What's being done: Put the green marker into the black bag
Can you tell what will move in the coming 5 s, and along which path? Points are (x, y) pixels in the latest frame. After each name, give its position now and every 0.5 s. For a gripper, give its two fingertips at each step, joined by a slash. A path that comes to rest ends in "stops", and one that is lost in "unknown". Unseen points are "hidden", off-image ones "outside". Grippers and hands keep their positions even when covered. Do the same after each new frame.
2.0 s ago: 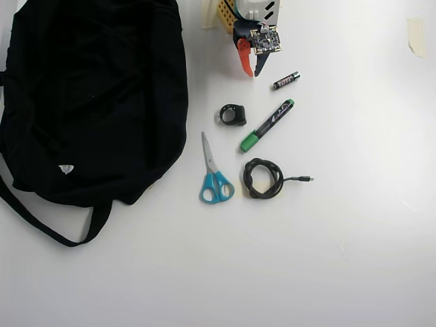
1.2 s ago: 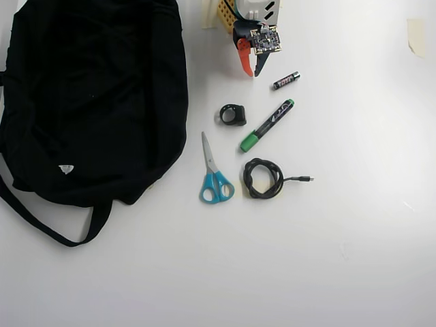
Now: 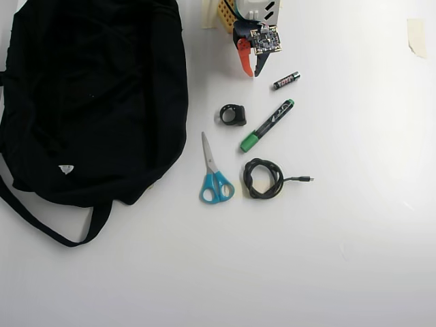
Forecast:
gripper: (256, 77)/(256, 77) (256, 77)/(256, 77) (256, 77)/(256, 77) (259, 89)/(259, 89) (276, 99)/(276, 99) (285, 114)/(285, 114) (293, 141)/(292, 141) (291, 159)/(291, 159) (286, 164)/(286, 164) (272, 167)/(272, 167) (266, 164)/(266, 164)

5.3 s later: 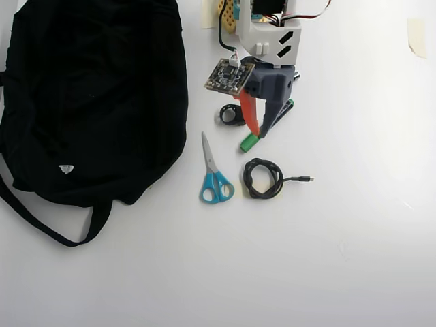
gripper: (264, 145)/(264, 145) (262, 119)/(262, 119) (276, 117)/(276, 117) (290, 120)/(278, 125) (302, 123)/(289, 129) (297, 120)/(285, 126) (284, 130)/(266, 138) (281, 136)/(263, 144) (285, 135)/(267, 143) stops

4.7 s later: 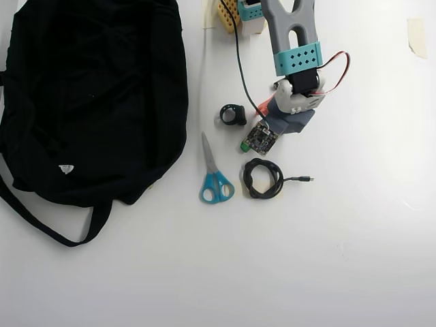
green marker: (267, 126) (267, 126) (267, 126) (269, 127) (271, 128) (272, 128) hidden (273, 118) (275, 112) (243, 96) (170, 76)
gripper: (286, 134)/(268, 141) (285, 132)/(271, 138) (285, 132)/(273, 137) (284, 131)/(276, 135) (283, 131)/(279, 132) (284, 131)/(280, 133) (284, 121)/(280, 122) (285, 121)/(281, 123) (288, 117)/(284, 119) (256, 98)/(251, 101) (189, 84)/(184, 84)

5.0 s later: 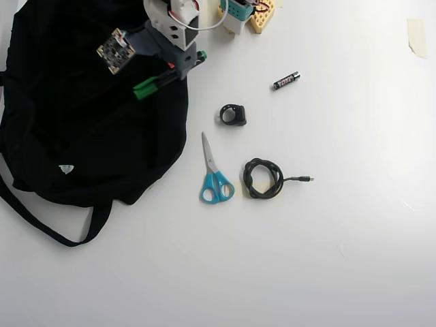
green marker: (170, 76) (93, 33) (104, 60) (108, 70) stops
gripper: (189, 84)/(184, 84) (107, 48)/(103, 45) (105, 55)/(96, 47) (145, 80)/(135, 76) (274, 91)/(274, 91) (279, 65)/(278, 65) (270, 70)/(270, 70) (263, 73)/(263, 73) (263, 74)/(263, 74) (260, 77)/(260, 77) (260, 77)/(260, 77)

